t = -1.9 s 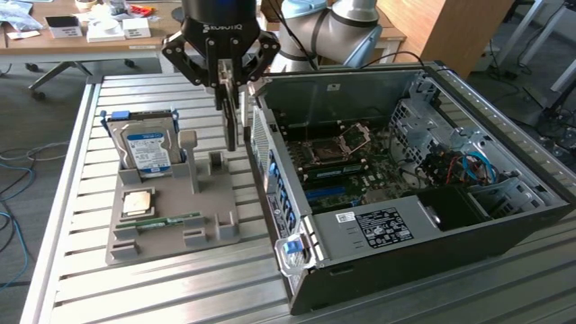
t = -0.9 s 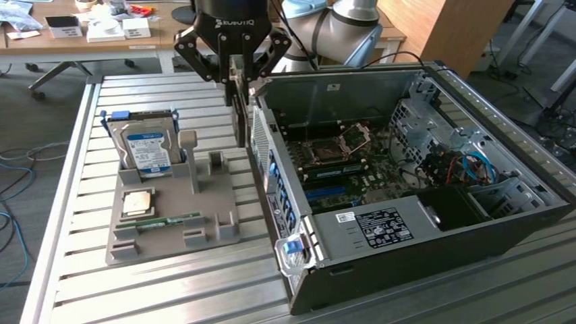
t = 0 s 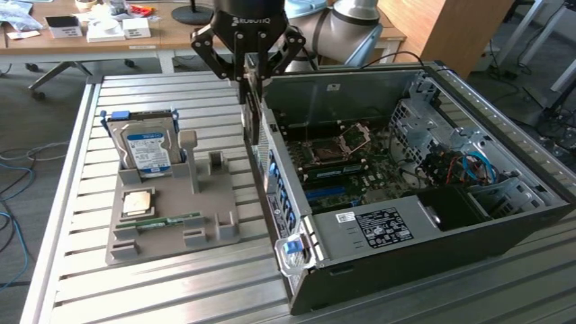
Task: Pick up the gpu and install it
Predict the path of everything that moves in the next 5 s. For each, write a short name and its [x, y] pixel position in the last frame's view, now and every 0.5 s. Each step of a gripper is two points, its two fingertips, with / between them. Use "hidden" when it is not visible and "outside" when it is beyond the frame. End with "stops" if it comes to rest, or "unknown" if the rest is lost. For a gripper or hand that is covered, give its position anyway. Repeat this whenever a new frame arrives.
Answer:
graphics card: [253, 102] [262, 100] [272, 100] [284, 99] [294, 98] [304, 97] [314, 96] [325, 96] [334, 94] [345, 92] [353, 90]
gripper: [255, 99]/[243, 100] [264, 98]/[252, 99] [274, 97]/[262, 98] [284, 96]/[273, 97] [295, 95]/[283, 96] [305, 94]/[294, 95] [315, 93]/[304, 94] [326, 92]/[315, 93] [336, 92]/[326, 92] [346, 91]/[336, 91] [356, 90]/[346, 91]

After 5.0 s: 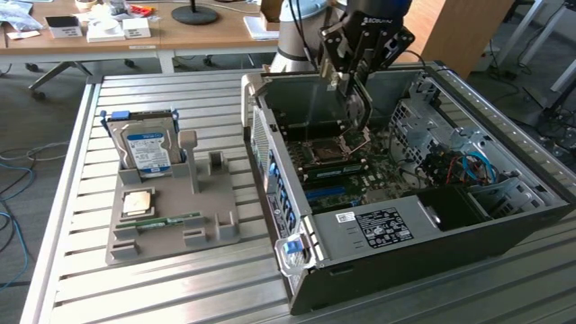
graphics card: [353, 90] [362, 89] [375, 87] [393, 84] [405, 82] [412, 81] [418, 80] [420, 79] [422, 79] [424, 81] [426, 83]
gripper: [356, 90]/[346, 91] [365, 89]/[355, 90] [375, 88]/[365, 89] [394, 87]/[384, 88] [412, 85]/[403, 86] [419, 85]/[410, 86] [425, 84]/[417, 85] [427, 84]/[419, 85] [428, 84]/[419, 85] [429, 86]/[421, 86] [432, 88]/[423, 88]

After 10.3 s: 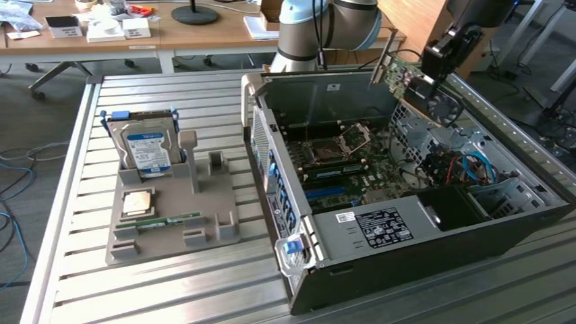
graphics card: [420, 87] [419, 88] [417, 89] [416, 90] [415, 91] [413, 92] [412, 92] stops

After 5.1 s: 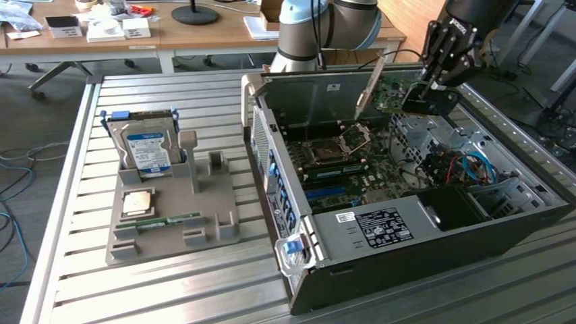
graphics card: [409, 95] [409, 96] [409, 97] [409, 98] [409, 98] [408, 100] [407, 102] [406, 104] [404, 105] stops
gripper: [422, 91]/[426, 98] [422, 92]/[426, 98] [421, 92]/[427, 99] [421, 93]/[427, 99] [421, 93]/[427, 99] [420, 95]/[426, 101] [418, 97]/[425, 103] [418, 98]/[424, 105] [418, 99]/[423, 105] [416, 100]/[422, 107] [415, 103]/[420, 110]

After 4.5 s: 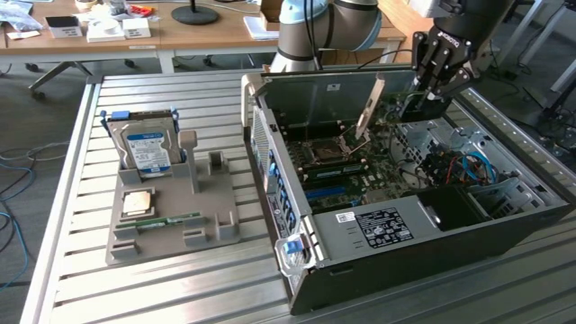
graphics card: [403, 106] [402, 108] [402, 110] [401, 111] [399, 114] [397, 117] [394, 120] [390, 123] [386, 126] [383, 129] [379, 132]
gripper: [416, 100]/[422, 107] [415, 103]/[420, 110] [414, 105]/[419, 111] [414, 105]/[419, 111] [412, 108]/[417, 115] [409, 112]/[415, 118] [406, 114]/[411, 120] [400, 117]/[405, 123] [396, 119]/[401, 125] [392, 123]/[397, 130] [388, 127]/[393, 134]

